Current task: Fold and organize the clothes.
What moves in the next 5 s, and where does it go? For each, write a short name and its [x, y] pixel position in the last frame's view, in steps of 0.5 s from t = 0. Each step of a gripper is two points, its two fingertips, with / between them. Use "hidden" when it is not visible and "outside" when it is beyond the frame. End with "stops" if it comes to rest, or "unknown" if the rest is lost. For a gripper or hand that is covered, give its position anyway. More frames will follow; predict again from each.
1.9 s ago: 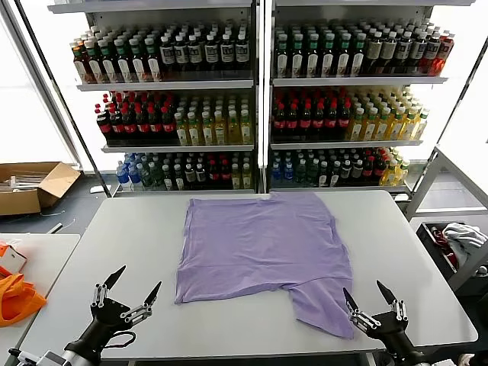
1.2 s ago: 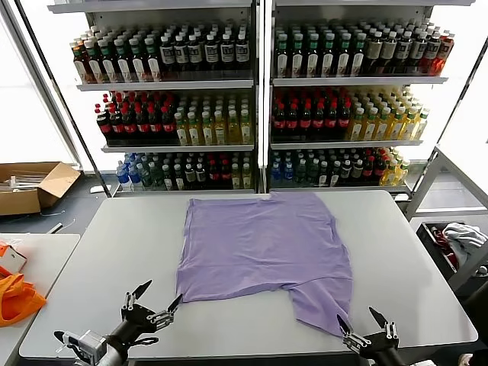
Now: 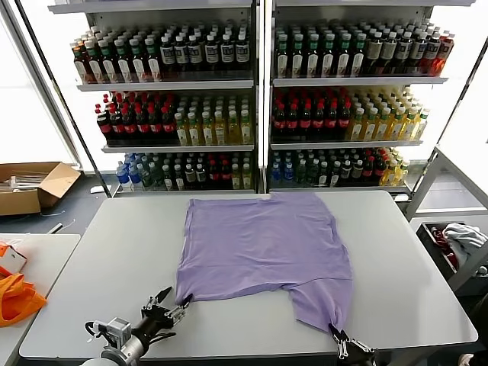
purple t-shirt: [266, 254] [266, 254] [265, 257] [263, 258] [262, 258] [261, 250] [260, 244] [260, 243] [260, 243] [260, 243] [262, 246]
robot's left gripper: [173, 289]/[193, 295] [187, 295]/[192, 297] [185, 297]/[187, 298] [174, 298]/[176, 298] [173, 293]/[175, 294] [179, 272]/[181, 272] [184, 248]/[186, 249] [169, 241]/[186, 245] [170, 260]/[195, 266] [175, 265]/[191, 268] [179, 272]/[182, 273]
robot's right gripper: [331, 330]/[329, 331] [328, 327]/[326, 327] [330, 317]/[327, 318] [333, 325]/[330, 326] [333, 295]/[331, 296] [337, 256]/[334, 256] [328, 237]/[323, 238] [340, 238]/[318, 243] [353, 264]/[324, 268] [342, 279]/[329, 280] [335, 283]/[333, 284]

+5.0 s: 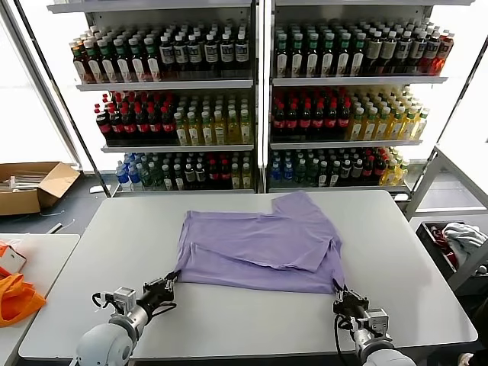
purple t-shirt: [262, 246] [256, 259] [246, 278] [242, 286] stops
robot's left gripper: [179, 272]/[182, 273] [171, 289]/[172, 290] [147, 313]/[149, 313] [130, 312]/[145, 313] [130, 283]/[160, 289] [139, 255]/[165, 260] [145, 242]/[169, 246] [156, 242]/[177, 246] [167, 248]/[175, 249] [168, 249]/[169, 249] [168, 243]/[169, 243]
robot's right gripper: [335, 283]/[333, 284] [333, 290]/[331, 290] [330, 314]/[327, 315] [345, 301]/[326, 304] [336, 252]/[308, 259] [312, 227]/[288, 233] [295, 215]/[273, 220] [288, 216]/[274, 219] [280, 219]/[279, 219] [277, 208]/[276, 208] [282, 209]/[281, 209]

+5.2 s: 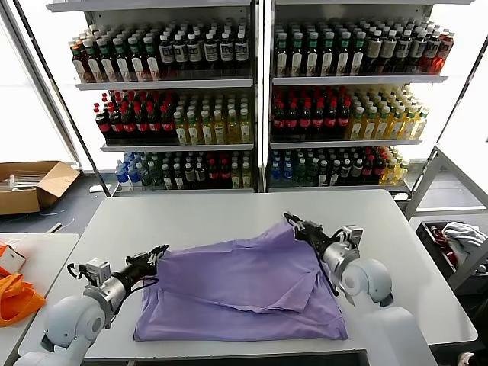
purple t-shirt: [243, 288] [243, 302] [242, 305] [241, 308] [242, 308] [242, 308] [236, 307] [226, 306] [216, 304] [202, 299] [188, 295]
robot's left gripper: [167, 244]/[169, 245] [163, 266]/[165, 266] [160, 282]/[161, 282] [152, 286]/[158, 287] [137, 281]/[162, 285] [131, 297]/[163, 294] [134, 308]/[159, 302] [150, 308]/[156, 306] [126, 289]/[128, 288] [57, 253]/[60, 253] [130, 245]/[132, 245]
robot's right gripper: [287, 218]/[286, 219] [300, 250]/[298, 251] [312, 279]/[310, 280] [315, 294]/[312, 294] [345, 271]/[325, 276] [386, 268]/[353, 275] [394, 268]/[360, 275] [397, 268]/[363, 273] [401, 264]/[367, 268] [397, 264]/[363, 269] [393, 268]/[358, 273]

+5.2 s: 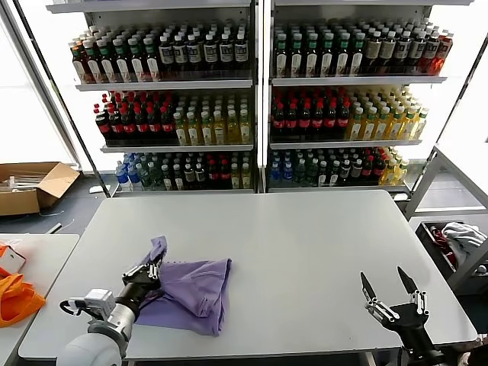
purple t-shirt: [183, 293] [181, 296] [180, 297] [180, 297] [181, 297] [184, 297] [185, 296] [130, 290] [92, 280] [137, 280] [193, 285]
robot's left gripper: [159, 251]/[162, 251] [201, 269]/[204, 269] [198, 268]/[214, 270] [134, 259]/[165, 258] [121, 274]/[151, 271] [138, 283]/[160, 281] [153, 285]/[158, 284] [120, 281]/[123, 280] [36, 252]/[40, 251] [152, 256]/[155, 256] [227, 270]/[237, 267]
robot's right gripper: [395, 270]/[360, 275] [394, 271]/[359, 276] [392, 270]/[357, 275] [386, 270]/[351, 275] [390, 269]/[355, 275] [390, 268]/[355, 273] [391, 268]/[356, 273] [392, 266]/[357, 271] [386, 266]/[352, 271] [391, 271]/[355, 276] [385, 279]/[350, 284]

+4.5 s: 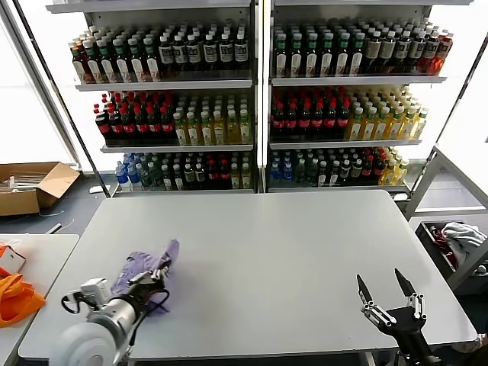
purple t-shirt: [143, 281] [193, 285] [192, 286] [192, 286] [193, 286] [204, 285] [233, 282] [246, 282] stops
robot's left gripper: [161, 259]/[163, 259] [229, 269]/[240, 266] [210, 246]/[233, 239] [164, 233]/[190, 228] [152, 244]/[179, 238] [149, 248]/[175, 241] [152, 248]/[179, 242] [157, 248]/[183, 241] [158, 250]/[184, 243] [159, 251]/[185, 244] [152, 251]/[178, 245]
robot's right gripper: [391, 271]/[356, 276] [384, 279]/[349, 284] [328, 276]/[298, 281] [251, 284]/[225, 292] [238, 289]/[222, 292] [238, 286]/[236, 286] [275, 282]/[273, 282] [303, 263]/[286, 267] [281, 259]/[254, 267] [282, 263]/[255, 270] [333, 223]/[302, 227]

